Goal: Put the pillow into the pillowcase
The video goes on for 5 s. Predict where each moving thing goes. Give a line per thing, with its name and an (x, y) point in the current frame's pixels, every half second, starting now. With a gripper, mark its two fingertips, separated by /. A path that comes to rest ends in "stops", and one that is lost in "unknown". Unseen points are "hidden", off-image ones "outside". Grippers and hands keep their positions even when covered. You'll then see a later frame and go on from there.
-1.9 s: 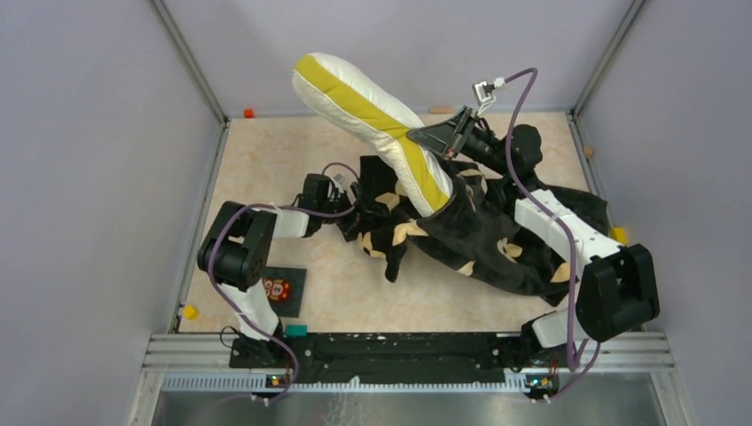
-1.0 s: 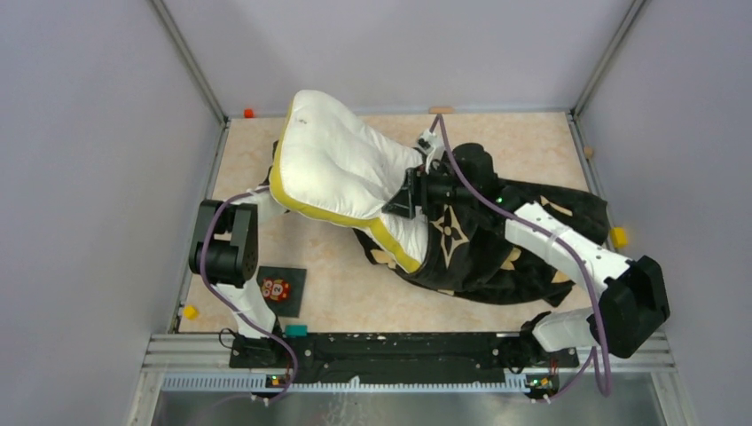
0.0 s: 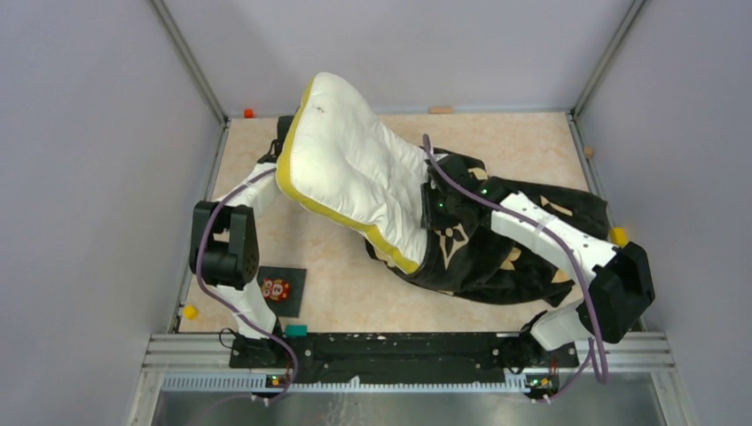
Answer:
white pillow with yellow band: (356, 172) (364, 127) (406, 92) (436, 111) (353, 180) (358, 214) (361, 206) (367, 204) (371, 204) (376, 204) (385, 205)
black pillowcase with tan flowers: (484, 231) (472, 211) (446, 172) (448, 159) (443, 170) (463, 191) (474, 192) (486, 196) (491, 195) (485, 188) (474, 181)
robot's left gripper: (361, 159)/(361, 159) (355, 116)/(355, 116) (376, 57)/(376, 57) (391, 72)/(391, 72) (363, 110)/(363, 110) (364, 145)/(364, 145) (370, 132)/(371, 131) (322, 123)/(353, 115) (311, 187)/(339, 176) (330, 182)/(336, 179) (361, 166)/(361, 166)
robot's right gripper: (424, 223)/(430, 223) (429, 148)/(429, 148) (440, 107)/(440, 107) (451, 81)/(451, 81) (409, 163)/(409, 163) (400, 162)/(419, 159) (396, 138)/(407, 135) (411, 138)/(412, 138) (402, 138)/(420, 135) (414, 136)/(415, 136) (364, 140)/(364, 140)

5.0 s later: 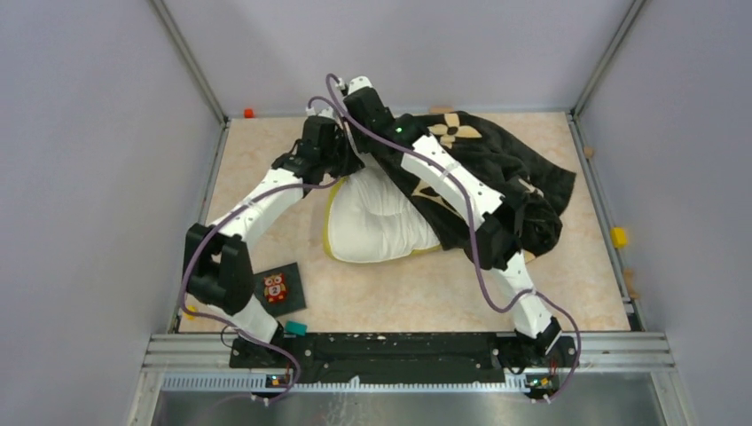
white pillow with yellow band: (385, 205) (380, 214) (374, 213) (373, 213) (367, 212) (399, 184) (393, 186) (391, 186) (394, 178) (390, 172) (388, 170)
black pillowcase with tan flowers: (474, 180) (468, 177) (465, 181) (465, 181) (473, 189) (486, 158) (479, 144) (478, 144) (487, 152) (486, 161) (484, 163)
robot's left gripper: (360, 163)/(360, 163) (329, 193)/(329, 193) (323, 193)/(323, 193) (323, 193)/(323, 193) (334, 191)/(334, 191) (355, 179)/(372, 173) (346, 138)/(377, 139) (369, 164)/(397, 176) (378, 168)/(379, 168) (370, 161)/(371, 161) (373, 160)/(374, 160)
robot's right gripper: (362, 139)/(362, 139) (355, 170)/(374, 163) (430, 224)/(449, 219) (446, 232)/(448, 231) (395, 209)/(395, 209) (407, 98)/(407, 98) (389, 132)/(389, 132) (388, 129)/(388, 129) (390, 120)/(415, 116) (431, 148)/(458, 145) (428, 208)/(456, 204)

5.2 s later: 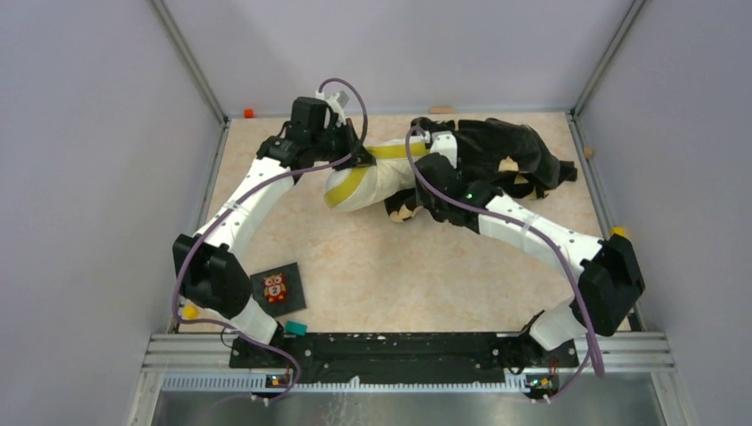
white pillow with yellow band: (388, 171) (382, 182) (376, 194) (363, 201) (371, 204) (377, 197) (378, 193) (354, 198) (348, 199) (357, 200) (370, 200)
black pillowcase with tan flowers: (483, 162) (472, 161) (462, 160) (446, 164) (436, 166) (438, 161) (437, 160) (425, 177) (417, 181) (422, 176) (431, 166)
robot's left gripper: (373, 160)/(373, 160) (393, 150)/(393, 150) (369, 146)/(372, 143) (313, 126)/(338, 113) (308, 204)/(336, 192) (340, 232)/(354, 225) (354, 205)/(355, 205) (318, 209)/(318, 209) (314, 215)/(314, 214) (341, 222)/(341, 222) (346, 222)/(346, 222)
robot's right gripper: (427, 187)/(443, 186) (373, 113)/(373, 113) (378, 112)/(378, 112) (361, 147)/(380, 144) (405, 167)/(427, 159) (427, 192)/(427, 191) (361, 181)/(361, 181) (387, 177)/(410, 171) (453, 177)/(475, 178) (435, 162)/(450, 162) (392, 224)/(416, 213)

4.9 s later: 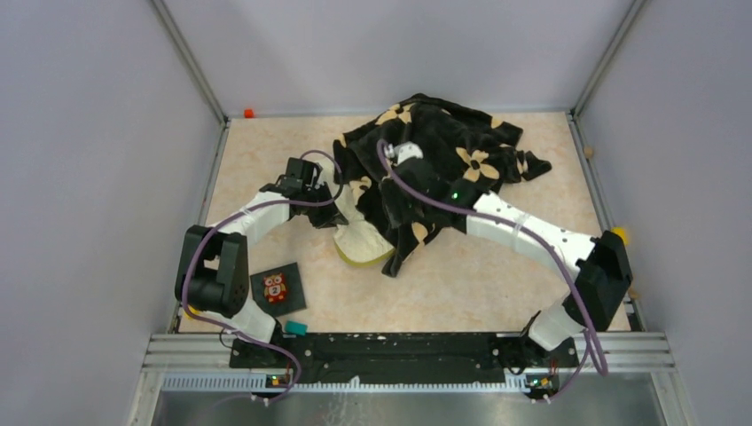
white pillow with yellow band: (370, 200) (371, 200) (385, 199) (387, 206) (382, 207) (386, 205) (389, 201) (387, 202) (386, 202) (381, 197) (379, 188)
black pillowcase with tan flowers: (431, 166) (431, 166) (435, 164) (439, 177) (438, 177) (437, 177) (434, 179) (431, 182) (431, 179) (430, 172) (428, 166)
robot's left gripper: (346, 222)/(346, 222) (346, 222)/(347, 221) (363, 223)/(363, 223) (338, 225)/(355, 214) (318, 206)/(336, 188) (336, 192)/(336, 192) (347, 189)/(347, 188) (316, 196)/(336, 177) (366, 208)/(401, 216) (386, 232)/(410, 253) (392, 232)/(392, 232)
robot's right gripper: (395, 212)/(419, 203) (404, 222)/(404, 222) (371, 216)/(371, 216) (365, 177)/(388, 168) (337, 157)/(357, 148) (343, 160)/(343, 160) (316, 151)/(333, 147) (422, 134)/(446, 137) (479, 172)/(499, 182) (488, 179)/(503, 194) (487, 175)/(487, 175)

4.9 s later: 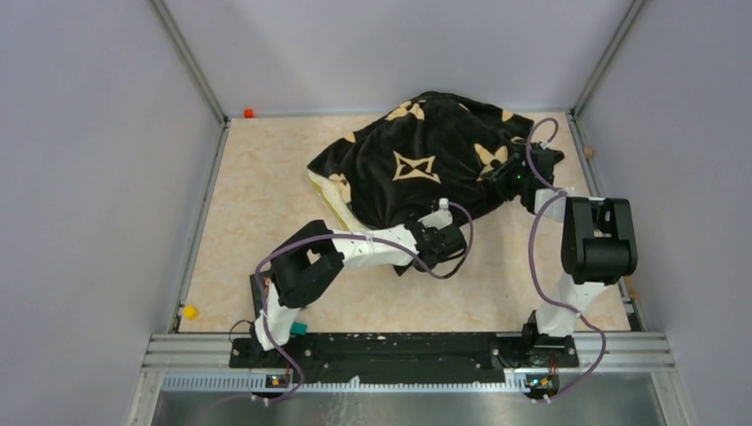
white pillow with yellow band: (376, 189) (390, 193) (400, 218) (409, 226) (414, 228) (418, 222) (407, 209) (402, 202) (402, 200) (405, 198) (402, 194)
black pillowcase with tan flowers: (427, 167) (445, 163) (481, 165) (466, 169) (464, 166) (463, 167) (459, 165) stops
robot's left gripper: (389, 235)/(389, 235) (442, 193)/(442, 193) (367, 171)/(368, 171) (322, 169)/(345, 154) (335, 239)/(363, 232) (372, 227)/(372, 227) (367, 181)/(367, 181) (348, 195)/(358, 187) (349, 217)/(373, 205) (381, 220)/(381, 220) (378, 206)/(378, 206)
robot's right gripper: (484, 177)/(489, 183) (520, 129)/(520, 129) (464, 79)/(481, 84) (420, 133)/(446, 127) (398, 183)/(419, 169) (401, 163)/(401, 163) (368, 170)/(368, 170) (418, 190)/(438, 185) (437, 208)/(456, 203) (443, 194)/(443, 194) (405, 212)/(405, 212)

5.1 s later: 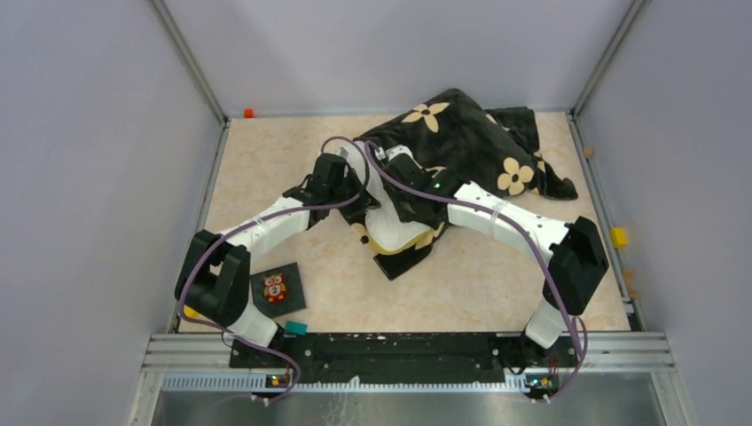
white pillow with yellow band: (402, 193) (396, 200) (390, 202) (389, 197) (383, 168) (380, 151) (385, 132) (386, 123) (383, 123) (379, 126) (374, 134)
black pillowcase with tan flowers: (456, 165) (456, 168) (454, 168) (453, 168) (448, 173) (448, 176) (442, 178) (441, 185) (438, 188) stops
robot's left gripper: (378, 204)/(378, 204) (345, 214)/(363, 200) (316, 214)/(333, 197) (318, 217)/(335, 201) (329, 221)/(343, 205) (349, 222)/(366, 204) (366, 208)/(381, 188) (374, 190)/(384, 172) (373, 177)/(377, 168) (371, 185)/(383, 167) (377, 174)/(377, 174)
robot's right gripper: (403, 213)/(405, 212) (376, 188)/(399, 176) (369, 205)/(390, 191) (381, 195)/(381, 195) (387, 152)/(387, 152) (389, 133)/(389, 133) (403, 112)/(403, 112) (406, 102)/(406, 102) (399, 108)/(399, 108) (398, 109)/(398, 109) (382, 133)/(396, 131)

